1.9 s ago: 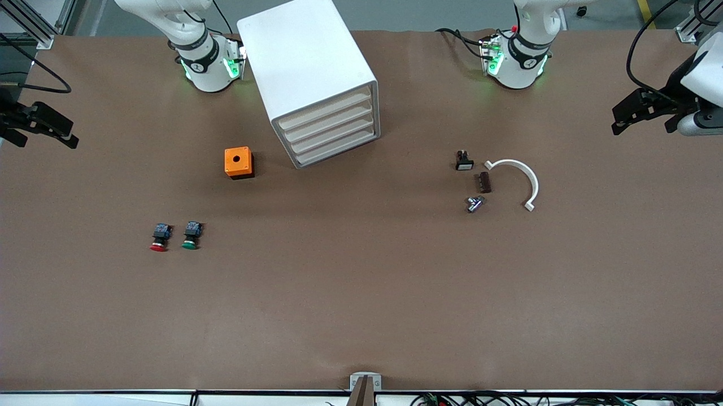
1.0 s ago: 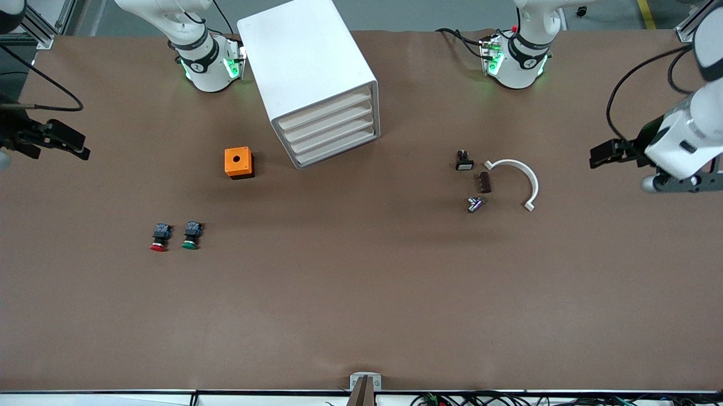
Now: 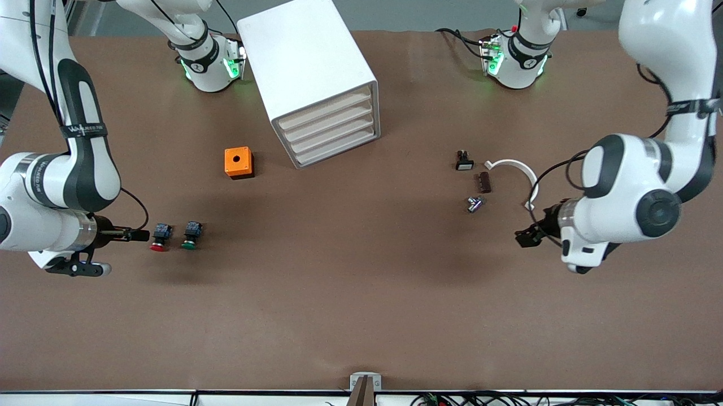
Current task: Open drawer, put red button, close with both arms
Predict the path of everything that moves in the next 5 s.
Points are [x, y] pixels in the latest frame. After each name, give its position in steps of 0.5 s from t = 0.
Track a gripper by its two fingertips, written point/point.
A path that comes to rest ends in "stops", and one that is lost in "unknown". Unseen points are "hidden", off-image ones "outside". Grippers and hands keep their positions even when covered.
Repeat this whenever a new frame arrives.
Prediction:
red push button: [160, 237] [160, 237] [160, 237] [160, 237] [160, 237] [160, 237] [157, 239] [160, 218] [173, 191] [219, 164] [274, 151]
white cabinet drawer: [315, 91] [315, 91] [315, 91] [315, 91] [315, 91] [315, 91] [315, 91] [315, 91] [319, 100] [335, 133] [341, 147]
robot's left gripper: [519, 235]/[545, 214] [476, 240]/[484, 208] [436, 223]/[438, 192] [411, 211]/[408, 181] [376, 185]/[368, 158] [350, 157]/[343, 139] [336, 137]/[329, 121] [331, 128]/[327, 117] [333, 130]/[331, 127] [358, 172]/[356, 168] [371, 193]/[365, 181]
robot's right gripper: [112, 233]/[145, 236] [124, 233]/[154, 236] [131, 231]/[160, 235] [138, 233]/[166, 236] [141, 232]/[169, 236] [152, 233]/[165, 235] [151, 235]/[163, 236] [144, 223]/[157, 224] [165, 181]/[180, 185] [214, 153]/[228, 161] [279, 137]/[289, 149]

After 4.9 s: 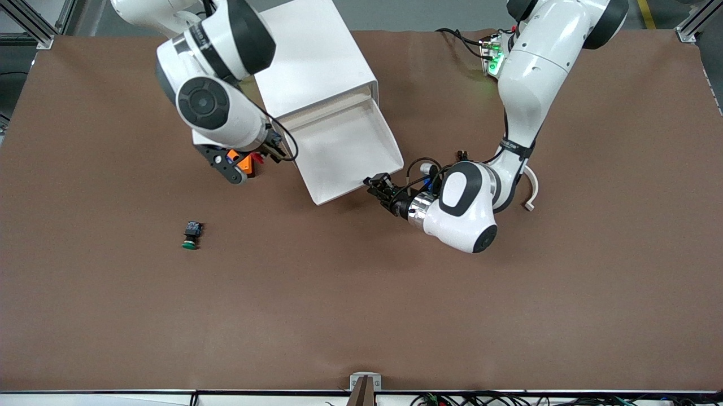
red push button: [264, 150] [304, 154] [332, 157] [341, 158] stops
robot's left gripper: [368, 188]/[364, 180] [398, 225]/[387, 199] [462, 257]/[450, 228] [514, 272]/[502, 240] [540, 276]/[537, 240] [540, 275]/[542, 238] [521, 270]/[528, 234] [504, 265]/[516, 230] [492, 261]/[506, 227] [475, 253]/[491, 221] [475, 252]/[491, 220]
robot's right gripper: [264, 138]/[275, 149] [316, 143]/[324, 156] [335, 148]/[342, 160] [338, 149]/[345, 161] [343, 147]/[349, 159] [347, 150]/[352, 163] [345, 143]/[355, 168] [309, 113]/[327, 146] [197, 103]/[231, 126] [104, 122]/[141, 127] [58, 133]/[98, 134]

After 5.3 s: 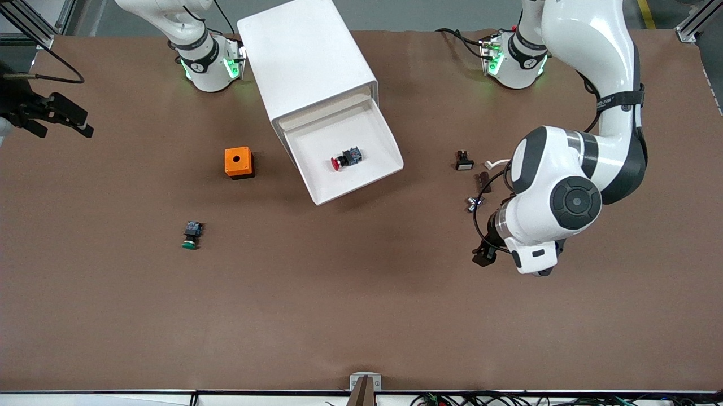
red push button: [347, 159] [347, 159] [347, 159] [347, 159] [343, 151] [339, 142] hidden hidden hidden hidden hidden
white cabinet drawer: [341, 147] [341, 147] [341, 147] [341, 147] [337, 138] [326, 115] [315, 91] stops
robot's left gripper: [476, 253]/[492, 220] [475, 266]/[491, 236] [419, 255]/[443, 235] [376, 224]/[402, 209] [355, 198]/[383, 185] [338, 162]/[365, 150] [326, 144]/[353, 132] [321, 141]/[347, 128] [342, 176]/[368, 160] [417, 239]/[444, 220] [495, 259]/[523, 237]
robot's right gripper: [47, 134]/[90, 134] [37, 135]/[82, 135] [25, 131]/[70, 132] [26, 131]/[71, 133] [24, 131]/[69, 133] [27, 131]/[72, 133] stops

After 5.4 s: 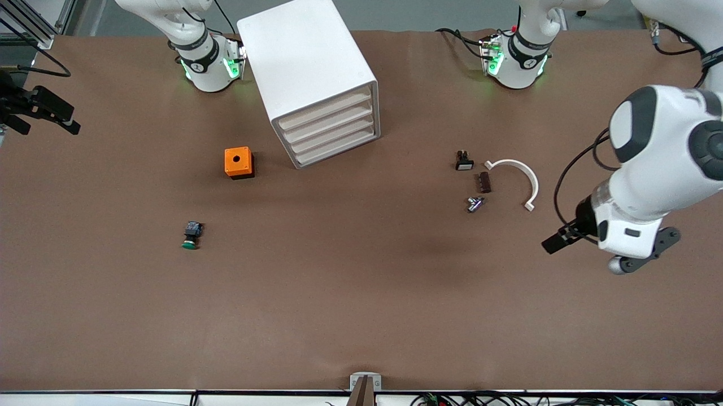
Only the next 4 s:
robot's left gripper: [546, 248]/[577, 228] [609, 220]/[646, 204] [643, 206]/[688, 198] [646, 182]/[696, 177] [638, 154]/[688, 151] [636, 149]/[685, 147] [637, 142]/[687, 141] [622, 133]/[673, 133] [606, 141]/[657, 143]

